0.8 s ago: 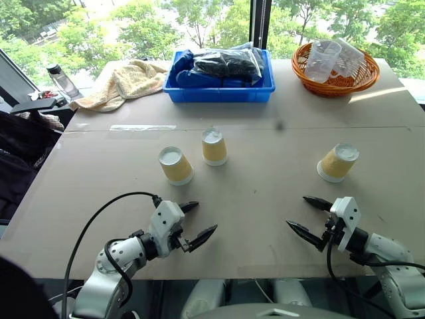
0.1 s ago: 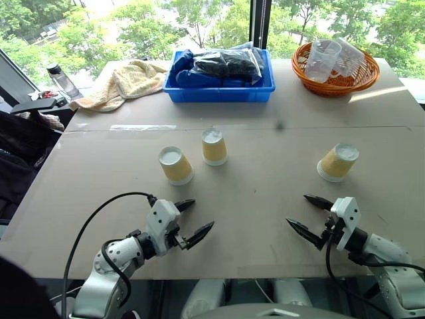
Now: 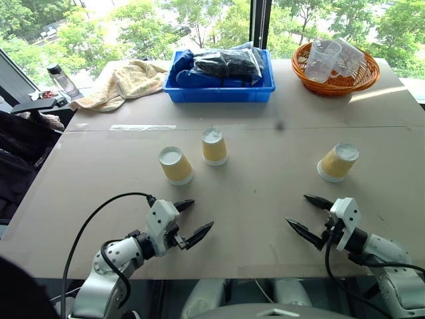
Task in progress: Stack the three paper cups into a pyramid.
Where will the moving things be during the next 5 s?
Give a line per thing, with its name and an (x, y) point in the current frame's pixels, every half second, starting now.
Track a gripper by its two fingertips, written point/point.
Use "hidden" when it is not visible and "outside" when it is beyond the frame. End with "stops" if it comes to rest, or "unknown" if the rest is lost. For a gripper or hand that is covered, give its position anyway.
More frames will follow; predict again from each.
yellow and white paper cup: (176, 166) (176, 166) (178, 167) (186, 170) (215, 190) (234, 201) (233, 200) (230, 200) (226, 201) stops
yellow and white paper cup: (214, 147) (214, 147) (214, 147) (214, 147) (214, 147) (214, 147) (211, 147) (206, 147) (201, 148) (197, 149) (203, 153)
yellow and white paper cup: (337, 163) (337, 163) (337, 163) (337, 163) (337, 163) (337, 163) (334, 161) (330, 159) (325, 157) (320, 155) (320, 155)
left gripper: (195, 201)/(214, 222) (166, 171)/(193, 185) (157, 154)/(185, 163) (169, 160)/(193, 166) (203, 177)/(222, 191) (226, 183)/(242, 209) (192, 171)/(209, 201) (129, 158)/(149, 186) (102, 156)/(124, 181) (104, 159)/(124, 183) (116, 161)/(132, 186)
right gripper: (303, 195)/(286, 219) (294, 184)/(280, 212) (287, 176)/(275, 207) (286, 175)/(274, 206) (288, 180)/(277, 212) (291, 183)/(280, 215) (283, 166)/(269, 195) (243, 133)/(226, 158) (207, 124)/(191, 147) (192, 130)/(180, 150) (198, 134)/(188, 151)

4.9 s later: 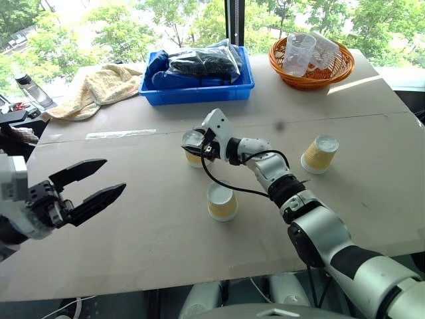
yellow and white paper cup: (196, 149) (231, 171) (260, 191) (256, 202) stops
yellow and white paper cup: (319, 155) (322, 154) (323, 154) (324, 154) (325, 155) (325, 154) (325, 153) (320, 152) (289, 159) (249, 177) (248, 180)
left gripper: (108, 160)/(126, 184) (150, 165)/(158, 196) (187, 169)/(185, 206) (192, 170)/(186, 209) (203, 158)/(196, 197) (225, 135)/(220, 172) (224, 133)/(225, 165) (222, 131)/(227, 159) (209, 135)/(215, 163) (184, 146)/(191, 177) (180, 148)/(187, 179)
right gripper: (191, 130)/(181, 146) (227, 151)/(219, 170) (257, 171)/(251, 193) (254, 179)/(248, 207) (281, 159)/(268, 189) (339, 127)/(310, 144) (339, 133)/(314, 145) (334, 138)/(313, 146) (300, 142)/(281, 158) (260, 155)/(242, 181) (258, 156)/(241, 184)

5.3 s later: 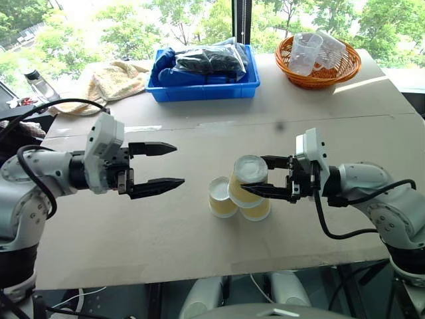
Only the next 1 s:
right gripper: (257, 157)/(240, 185) (252, 158)/(236, 187) (244, 152)/(233, 195)

